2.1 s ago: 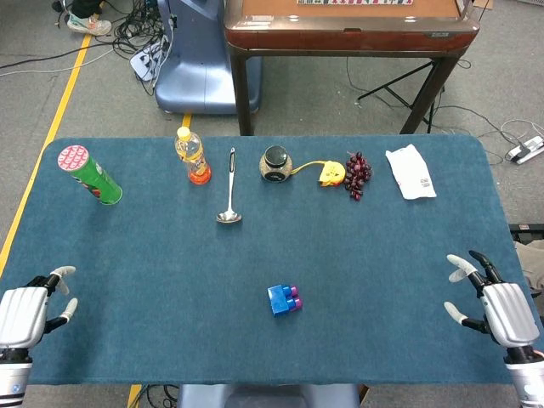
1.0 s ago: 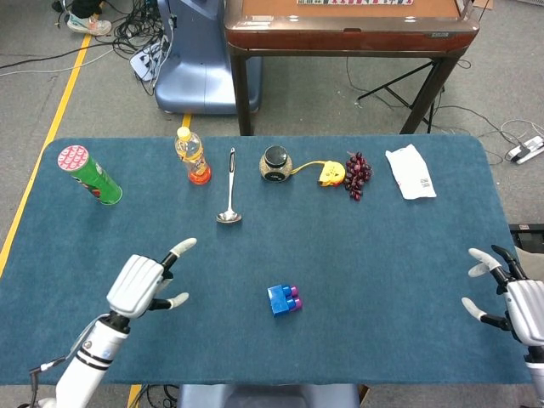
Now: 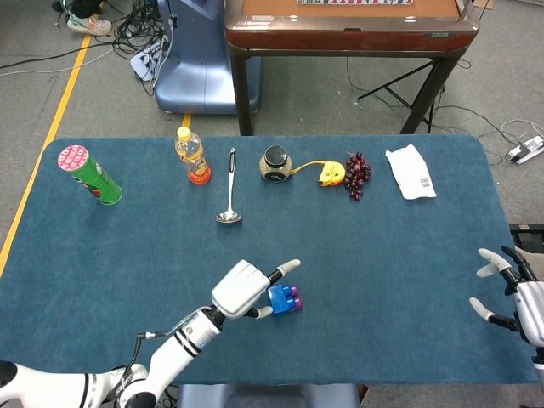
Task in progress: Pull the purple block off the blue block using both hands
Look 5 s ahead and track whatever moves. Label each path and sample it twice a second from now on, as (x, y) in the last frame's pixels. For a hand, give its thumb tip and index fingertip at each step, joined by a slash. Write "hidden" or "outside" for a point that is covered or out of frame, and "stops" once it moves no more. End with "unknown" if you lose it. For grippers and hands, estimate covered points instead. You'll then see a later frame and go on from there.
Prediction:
blue block: (281, 300) (281, 302) (281, 302) (281, 302) (277, 296) (276, 294) (276, 294) (276, 294) (276, 293) (276, 292) (270, 284)
purple block: (294, 298) (294, 300) (294, 301) (294, 300) (290, 299) (288, 300) (288, 300) (288, 300) (288, 300) (287, 299) (283, 290)
left robot hand: (271, 309)/(299, 262) (286, 318)/(317, 273) (290, 322)/(323, 278) (287, 320)/(320, 277) (273, 311)/(301, 266) (262, 306)/(287, 263) (264, 310)/(287, 270) (266, 311)/(286, 275) (267, 308)/(284, 275) (267, 305)/(281, 276) (263, 298)/(274, 269)
right robot hand: (471, 299)/(479, 251) (473, 300)/(480, 252) (471, 301)/(479, 252) (471, 301)/(479, 252) (469, 301)/(478, 253) (466, 300)/(474, 253) (463, 301)/(470, 254) (460, 302)/(466, 256) (458, 302)/(463, 256) (456, 301)/(461, 256) (454, 296)/(459, 251)

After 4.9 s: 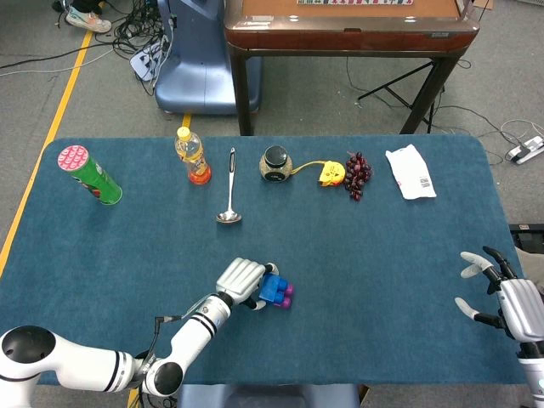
blue block: (273, 289) (261, 264) (231, 225) (218, 214) (221, 212) (220, 208) (222, 206) (229, 205) (233, 206) (237, 207) (240, 208)
purple block: (285, 296) (275, 268) (249, 224) (238, 210) (242, 208) (242, 205) (244, 203) (250, 202) (254, 202) (258, 203) (261, 204)
left robot hand: (264, 303)/(277, 274) (257, 280)/(262, 248) (233, 243)/(229, 209) (223, 232)/(214, 198) (226, 230)/(218, 195) (226, 226)/(218, 191) (228, 225)/(221, 189) (234, 224)/(227, 187) (237, 225)/(231, 187) (241, 226)/(235, 188) (244, 228)/(238, 189)
right robot hand: (456, 299)/(462, 254) (445, 286)/(449, 241) (407, 261)/(405, 214) (367, 240)/(357, 192) (341, 228)/(328, 180) (317, 225)/(301, 178) (298, 223)/(282, 176) (288, 222)/(271, 171) (276, 223)/(259, 170) (267, 223)/(252, 170) (263, 224)/(248, 172)

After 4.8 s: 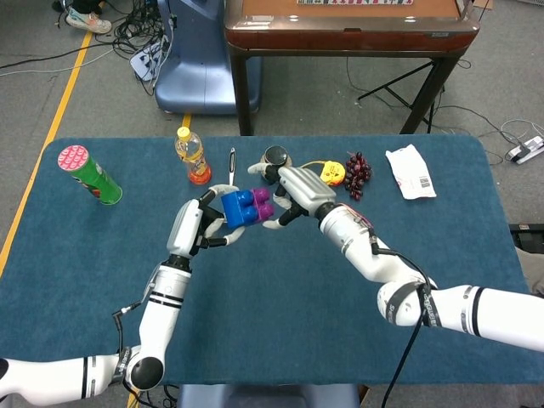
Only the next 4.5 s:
blue block: (240, 208) (240, 209) (240, 209) (239, 209) (239, 210) (237, 224) (236, 251) (230, 264) (223, 265) (223, 265)
purple block: (261, 204) (262, 204) (262, 204) (263, 204) (267, 203) (290, 209) (319, 225) (344, 243) (365, 256) (365, 256)
left robot hand: (243, 228)/(237, 189) (244, 228)/(238, 190) (244, 228)/(239, 190) (244, 228)/(238, 190) (241, 228)/(235, 191) (237, 241)/(233, 206) (232, 267)/(235, 236) (211, 276)/(212, 236) (170, 271)/(166, 220) (114, 265)/(109, 225)
right robot hand: (264, 224)/(249, 171) (261, 224)/(247, 175) (260, 224)/(247, 182) (260, 223)/(250, 189) (264, 222)/(255, 188) (289, 227)/(279, 194) (320, 242)/(309, 212) (341, 246)/(328, 211) (371, 246)/(360, 201) (439, 263)/(436, 214)

